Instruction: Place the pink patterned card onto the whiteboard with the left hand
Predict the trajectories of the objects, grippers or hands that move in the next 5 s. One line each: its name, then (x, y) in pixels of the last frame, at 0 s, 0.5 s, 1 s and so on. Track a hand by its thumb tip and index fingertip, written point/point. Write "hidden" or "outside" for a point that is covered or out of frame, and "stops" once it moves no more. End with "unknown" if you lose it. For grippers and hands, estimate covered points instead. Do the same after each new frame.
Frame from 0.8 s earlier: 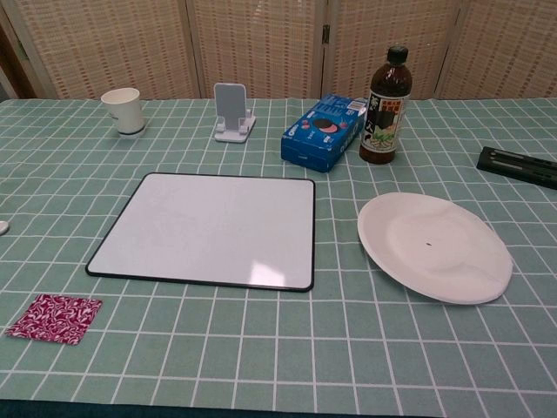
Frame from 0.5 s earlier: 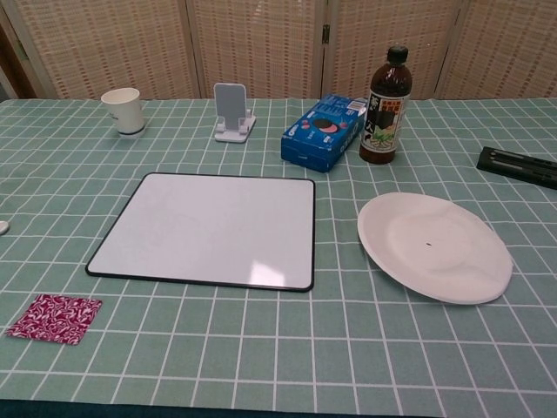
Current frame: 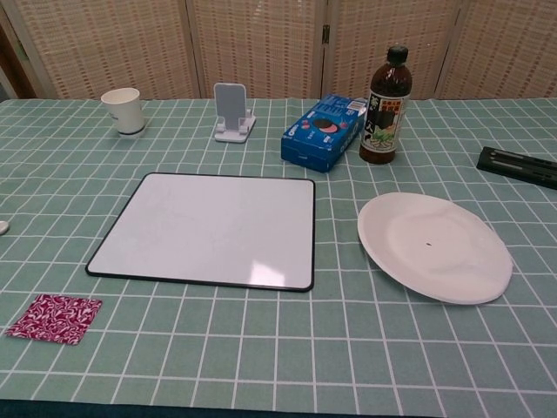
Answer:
pink patterned card: (56, 319) (56, 319) (56, 319) (56, 319) (56, 319) (56, 319) (55, 319) (53, 318) (73, 282) (127, 233) (172, 231)
left robot hand: outside outside outside (7, 329)/(75, 271) (23, 336)/(81, 286) (29, 339)/(82, 291) (32, 341)/(82, 294) (31, 339)/(79, 294) (51, 301)/(92, 260) (106, 249)/(141, 214) (146, 230)/(185, 183)

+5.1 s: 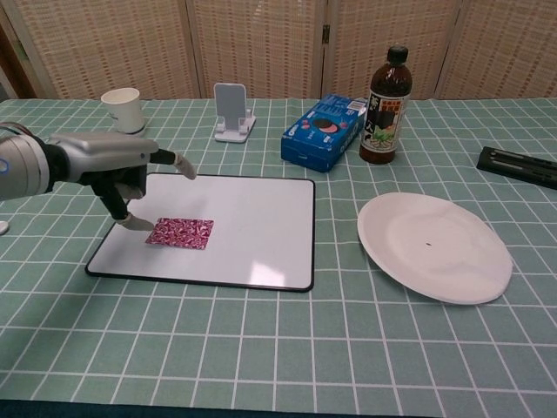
white round magnet: (1, 228) (1, 228) (1, 228) (1, 228) (1, 228) (1, 227) (2, 222) (54, 196) (130, 186) (167, 207) (182, 225)
left robot hand: (152, 227)/(192, 177) (61, 227)/(92, 192) (0, 235)/(26, 204) (0, 240)/(15, 214) (0, 239)/(11, 216) (0, 237)/(5, 217) (0, 233)/(6, 213) (53, 206)/(60, 187) (128, 197)/(138, 177) (164, 218)/(176, 198) (174, 228)/(194, 204)

